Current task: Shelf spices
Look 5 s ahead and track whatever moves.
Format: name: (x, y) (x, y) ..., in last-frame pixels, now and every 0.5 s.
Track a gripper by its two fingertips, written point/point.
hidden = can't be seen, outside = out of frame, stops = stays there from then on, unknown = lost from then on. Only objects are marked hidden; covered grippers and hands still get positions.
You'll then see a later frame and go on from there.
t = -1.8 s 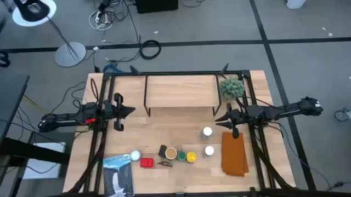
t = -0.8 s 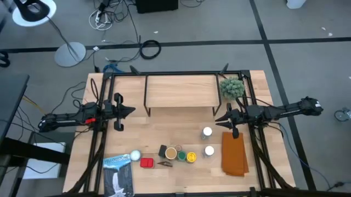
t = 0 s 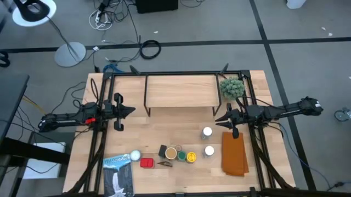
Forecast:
robot's right gripper: (215, 124)/(215, 121) (215, 124)/(215, 121) (215, 124)/(215, 121) (215, 124)/(215, 121) (215, 124)/(215, 121) (215, 124)/(215, 121) (215, 122)/(215, 122) (224, 121)/(224, 121) (231, 131)/(231, 131) (232, 138)/(232, 137) (222, 136)/(227, 134)

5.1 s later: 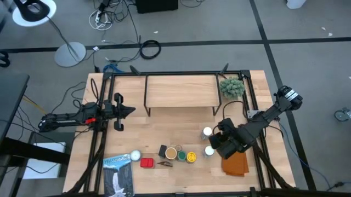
white-lidded spice jar: (206, 134) (206, 134) (206, 134) hidden hidden hidden (192, 78) stops
robot's right gripper: (218, 135)/(224, 133) (205, 136)/(213, 132) (200, 134)/(208, 131) (200, 135)/(207, 131) (200, 134)/(205, 128) (189, 106)/(191, 98) (190, 83)/(190, 76) (190, 83)/(190, 77) (189, 85)/(190, 76) (190, 80)/(191, 70) (199, 81)/(200, 79)

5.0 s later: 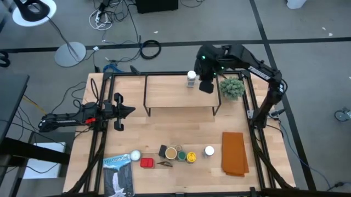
white-lidded spice jar: (208, 152) (208, 152) (208, 152) (208, 152) (208, 152) hidden hidden hidden hidden hidden (189, 95)
robot's right gripper: (199, 81)/(200, 79) (208, 99)/(208, 99) (213, 124)/(213, 123) (219, 140)/(220, 135) (219, 152)/(219, 140) (212, 154)/(211, 141) (206, 156)/(204, 144) (207, 156)/(205, 149) (200, 139)/(199, 131) (191, 104)/(191, 97) (189, 97)/(189, 90)

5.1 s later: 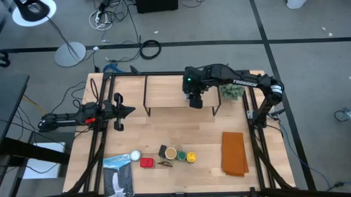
robot's right gripper: (189, 98)/(190, 91) (191, 97)/(191, 90) (190, 98)/(191, 90) (189, 97)/(189, 89) (188, 98)/(187, 90) (188, 98)/(188, 90) (188, 98)/(188, 90) (188, 99)/(188, 89) (189, 97)/(188, 88) (191, 95)/(191, 85) (202, 96)/(203, 87)

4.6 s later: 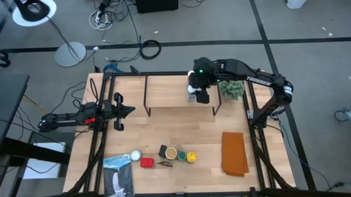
robot's left gripper: (135, 109)/(135, 109) (135, 109)/(135, 109) (135, 109)/(135, 109) (131, 106)/(131, 106) (127, 103)/(127, 104) (129, 97)/(127, 106) (128, 97)/(126, 106) (127, 91)/(125, 102) (127, 92)/(125, 101) (136, 100)/(134, 113) (159, 122)/(159, 137)
robot's right gripper: (192, 95)/(192, 84) (206, 98)/(207, 89) (214, 116)/(215, 112) (205, 135)/(205, 134) (201, 137)/(201, 137) (199, 138)/(199, 138) stops

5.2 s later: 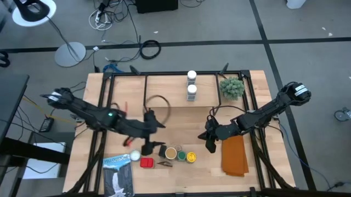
robot's left gripper: (166, 128)/(166, 143) (181, 137)/(182, 153) (180, 141)/(180, 156) (173, 139)/(174, 154) (172, 147)/(173, 161) (171, 148)/(172, 161) (173, 149)/(174, 160) (171, 149)/(172, 160) (171, 138)/(170, 150) (166, 111)/(166, 123) (161, 82)/(162, 92)

